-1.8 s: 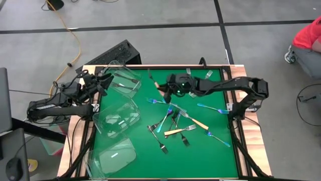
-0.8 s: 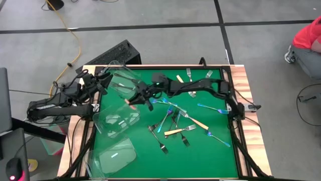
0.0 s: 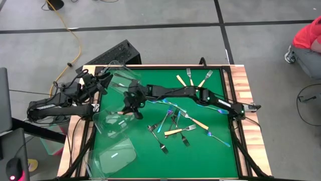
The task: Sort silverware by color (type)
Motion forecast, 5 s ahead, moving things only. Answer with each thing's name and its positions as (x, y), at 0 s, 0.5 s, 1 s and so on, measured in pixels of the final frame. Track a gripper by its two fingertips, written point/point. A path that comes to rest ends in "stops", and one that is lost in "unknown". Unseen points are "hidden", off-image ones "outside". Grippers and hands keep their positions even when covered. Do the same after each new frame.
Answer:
wooden-handled fork: (119, 113) (122, 116) (123, 117) (123, 117) (123, 122) stops
robot's right gripper: (122, 114)/(122, 113) (125, 115)/(124, 114) (125, 116)/(124, 115) (125, 116)/(124, 114) (126, 117)/(123, 113) (126, 103)/(124, 99) (155, 77)/(155, 72) (180, 75)/(182, 72) (186, 86)/(188, 84) (182, 88)/(187, 84) (184, 91)/(187, 88)

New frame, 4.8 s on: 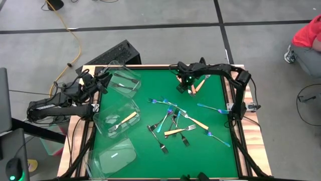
wooden-handled fork: (185, 86) (185, 86) (180, 85) (160, 85) (145, 91) (129, 102) (121, 113) (121, 116) (123, 117) stops
robot's right gripper: (183, 91)/(187, 87) (185, 90)/(186, 90) (179, 87)/(179, 86) (161, 79)/(161, 79) (143, 91)/(143, 91) (125, 104)/(125, 103) (117, 115)/(117, 114) (120, 115)/(120, 114) (122, 117)/(122, 117) stops

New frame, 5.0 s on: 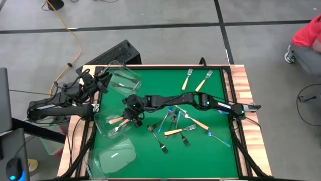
wooden-handled fork: (123, 118) (123, 118) (117, 120) stops
wooden-handled fork: (187, 79) (187, 79) (187, 79) (187, 79) (187, 79) (187, 79) (187, 79) (188, 80) (187, 80) (180, 89) (162, 95)
robot's right gripper: (122, 119)/(121, 117) (123, 119)/(122, 117) (122, 117)/(120, 111) (143, 76)/(145, 70) (180, 69)/(185, 66) (182, 79)/(187, 78) (182, 80)/(187, 81) (183, 84)/(188, 84) (184, 86)/(186, 87) (180, 95)/(182, 95) (162, 100)/(164, 99)

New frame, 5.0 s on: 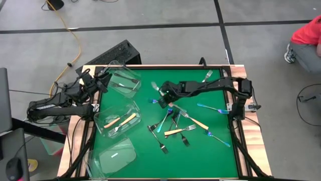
wooden-handled fork: (162, 95) (143, 89) (132, 93) (127, 103) (122, 114) (122, 119) (123, 119) (122, 118) stops
robot's right gripper: (162, 100)/(164, 99) (143, 92)/(143, 90) (132, 98)/(131, 95) (118, 110)/(117, 107) (120, 119)/(119, 117) (124, 122)/(123, 120) (124, 121)/(123, 119) (124, 119)/(123, 116) (123, 118)/(122, 114) (122, 111)/(121, 104) (144, 79)/(146, 72)

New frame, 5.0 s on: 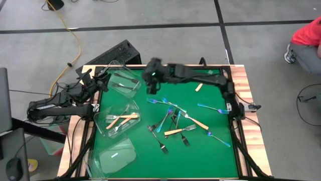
robot's right gripper: (144, 79)/(146, 72) (176, 81)/(181, 75) (200, 96)/(205, 91) (213, 107)/(218, 104) (216, 111)/(222, 108) (201, 112)/(206, 110) (184, 111)/(188, 108) (172, 106)/(174, 102) (171, 111)/(172, 106) (169, 110)/(169, 105) (167, 118)/(165, 114)

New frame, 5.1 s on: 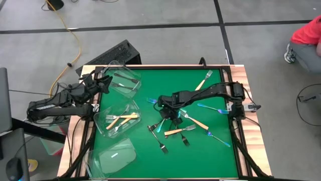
iridescent blue fork: (165, 119) (166, 119) (166, 118) (165, 117) (163, 117) (150, 111) (135, 118) (121, 129) (110, 139) (109, 149) (113, 152)
robot's left gripper: (109, 76)/(112, 77) (109, 76)/(112, 77) (109, 76)/(112, 77) (109, 76)/(112, 77) (109, 76)/(112, 77) (109, 77)/(112, 77) (112, 80)/(115, 81) (112, 84)/(115, 84) (113, 86)/(115, 87) stops
robot's right gripper: (167, 119)/(165, 115) (169, 119)/(167, 115) (168, 117)/(167, 116) (168, 116)/(168, 116) (170, 116)/(170, 116) (153, 112)/(153, 112) (138, 106)/(138, 105) (129, 121)/(129, 121) (109, 143)/(109, 143) (113, 152)/(113, 152) (118, 153)/(118, 153)

